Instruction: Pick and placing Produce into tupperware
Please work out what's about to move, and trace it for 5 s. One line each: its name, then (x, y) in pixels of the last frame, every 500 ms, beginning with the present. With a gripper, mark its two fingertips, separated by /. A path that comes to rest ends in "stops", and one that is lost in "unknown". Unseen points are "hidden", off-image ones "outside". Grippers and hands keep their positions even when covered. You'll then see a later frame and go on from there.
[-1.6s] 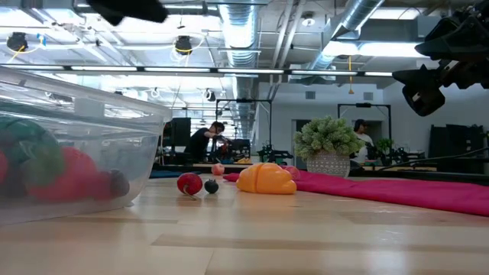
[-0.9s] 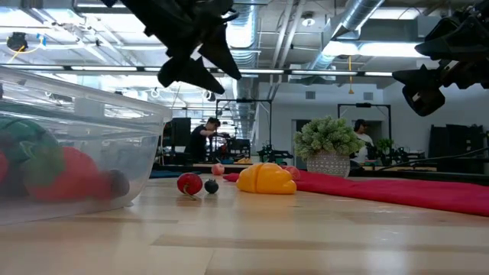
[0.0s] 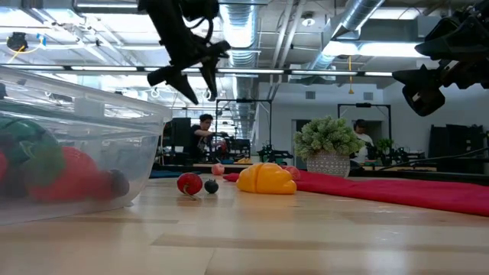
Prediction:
robot's left gripper: (198, 103)/(215, 96) (211, 130)/(226, 126) (210, 142)/(225, 141) (209, 145)/(232, 142) (214, 147)/(237, 142) (217, 152)/(240, 147) (233, 147)/(256, 143) (238, 149)/(264, 141) (226, 151)/(250, 147) (219, 151)/(243, 149) (215, 151)/(236, 148)

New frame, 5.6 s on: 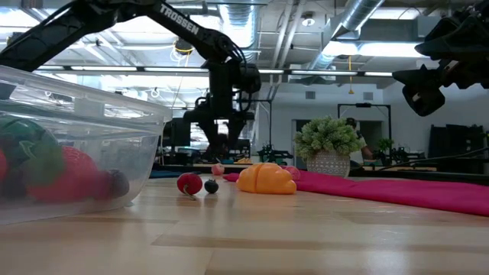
pink toy raspberry: (218, 170) (218, 170) (218, 170) (218, 170) (218, 170) (218, 170) (217, 170) (216, 169) (222, 151) (228, 134) (235, 116)
robot's left gripper: (214, 151)/(230, 149) (214, 149)/(232, 147) (222, 149)/(239, 145) (210, 159)/(225, 158) (211, 168)/(225, 167) (208, 167)/(222, 167) (209, 168)/(222, 167) (212, 168)/(219, 167) (216, 163)/(223, 162) (212, 134)/(220, 135) (227, 115)/(236, 115)

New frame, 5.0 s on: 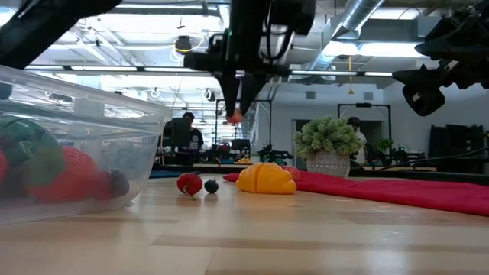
pink toy raspberry: (235, 116) (206, 112) (178, 107) (147, 85) (96, 71) (49, 118) (46, 151) stops
clear plastic tub of toy produce: (79, 145) (79, 145) (79, 145) (74, 145) (66, 145) stops
robot's left gripper: (227, 115)/(236, 115) (230, 95)/(242, 93) (187, 86)/(205, 84) (124, 96)/(145, 95) (56, 71)/(79, 69) (10, 99)/(47, 97) (62, 71)/(102, 61) (186, 11)/outside outside outside outside

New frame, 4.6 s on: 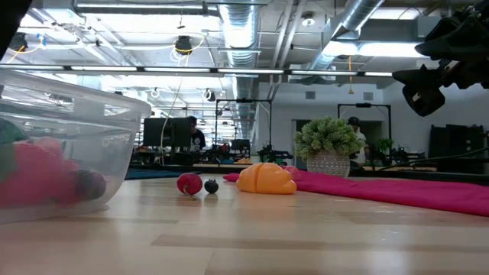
robot's left gripper: outside outside outside (206, 7)/outside (163, 34)/(159, 23) (164, 52)/(164, 45) (163, 89)/(162, 84) (159, 106)/(154, 103) (144, 142)/(138, 143) (120, 174)/(110, 180) (119, 175)/(109, 181)
robot's right gripper: (416, 50)/(394, 76) (416, 49)/(394, 75) (416, 49)/(394, 75) (416, 49)/(394, 75) (416, 49)/(394, 76) (416, 49)/(394, 75) (416, 49)/(394, 76) (416, 49)/(394, 76) (416, 49)/(394, 75) (416, 49)/(394, 75) (406, 17)/(386, 46)

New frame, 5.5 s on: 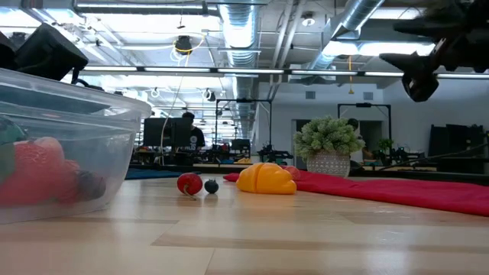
orange toy bell pepper: (266, 179) (266, 179) (266, 179) (266, 179) (266, 179) (266, 179) (266, 179) (260, 179) (253, 179) (250, 179) (244, 178)
robot's right gripper: (394, 27)/(380, 54) (360, 33)/(352, 59) (330, 54)/(326, 79) (324, 94)/(323, 113) (317, 118)/(317, 134) (317, 121)/(321, 136) (292, 113)/(299, 130) (281, 155)/(289, 164) (265, 183)/(273, 187) (257, 187)/(266, 191) (258, 193)/(264, 195)

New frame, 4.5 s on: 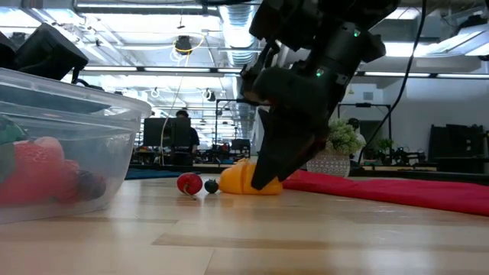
orange toy bell pepper: (250, 179) (244, 178) (238, 177) (209, 181) (209, 181) (209, 181) (209, 181) (197, 181) (186, 181) (178, 181) (178, 178)
red toy cherry: (189, 184) (189, 184) (188, 184) (145, 186) (154, 186) (154, 186) (154, 186) (147, 186) (140, 186) (134, 186) (134, 186)
dark toy blueberry: (212, 186) (212, 186) (204, 186) (161, 193) (210, 207) (196, 199) (202, 201) stops
robot's right gripper: (257, 187)/(266, 191) (258, 193)/(264, 195) (259, 195)/(265, 196) (253, 174)/(256, 178) (236, 142)/(228, 146) (217, 134)/(210, 137) (214, 135)/(207, 137) (205, 192)/(200, 183) (184, 184)/(187, 180) (171, 174)/(182, 177) (178, 176)/(186, 181)

